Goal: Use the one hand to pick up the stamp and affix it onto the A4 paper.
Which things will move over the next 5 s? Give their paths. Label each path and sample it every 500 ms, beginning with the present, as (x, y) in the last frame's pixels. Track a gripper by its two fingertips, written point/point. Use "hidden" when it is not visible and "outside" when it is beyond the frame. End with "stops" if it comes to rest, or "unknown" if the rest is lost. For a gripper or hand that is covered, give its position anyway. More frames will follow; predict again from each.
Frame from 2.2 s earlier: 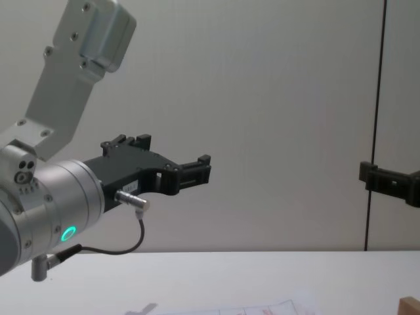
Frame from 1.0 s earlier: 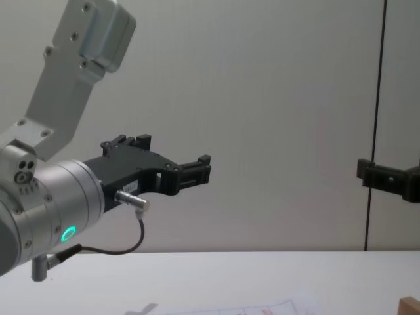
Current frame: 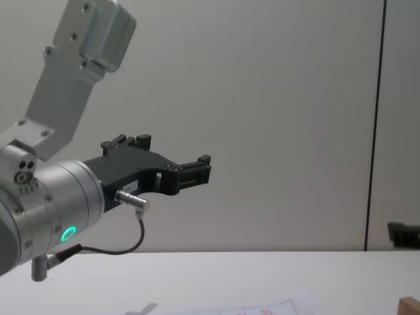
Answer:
wooden block stamp: (411, 308) (411, 308) (411, 308) (411, 308) (411, 308) (414, 306) hidden hidden (418, 312) (411, 300) (382, 256)
right gripper: (391, 231)/(419, 228) (393, 268)/(419, 265) (388, 293)/(419, 290) (393, 306)/(419, 304) (402, 310)/(419, 308) (413, 308)/(419, 306) outside outside (419, 314)/(419, 314) (403, 292)/(419, 290) (369, 244)/(387, 242)

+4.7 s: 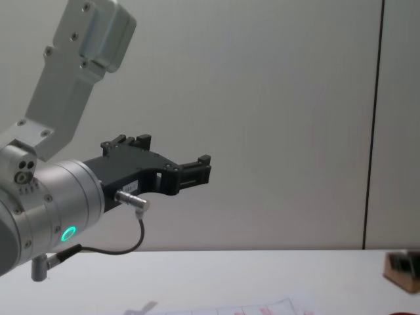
wooden block stamp: (405, 272) (366, 245) (333, 288) (328, 310) hidden hidden hidden hidden (313, 267) (350, 237) (401, 245)
white gridded A4 paper: (233, 308) (233, 308) (233, 308) (233, 308) (234, 309) (235, 310) (229, 308) (220, 303) (217, 304) stops
right gripper: (391, 261)/(409, 259) (354, 233)/(371, 230) (320, 276)/(339, 271) (321, 314)/(340, 306) outside outside outside outside (302, 259)/(322, 254) (340, 229)/(358, 225) (394, 238)/(409, 235)

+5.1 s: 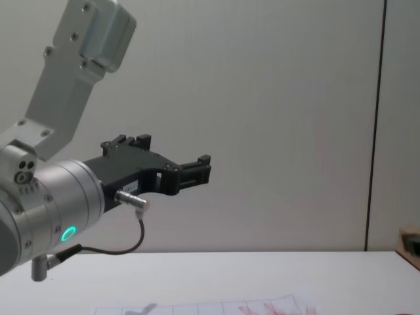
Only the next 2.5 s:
wooden block stamp: (411, 249) (414, 274) (412, 298) (412, 310) stops
right gripper: (406, 242)/(419, 240) (412, 271)/(419, 268) (408, 297)/(419, 294) (404, 310)/(419, 308) (401, 291)/(419, 288) (403, 263)/(419, 261)

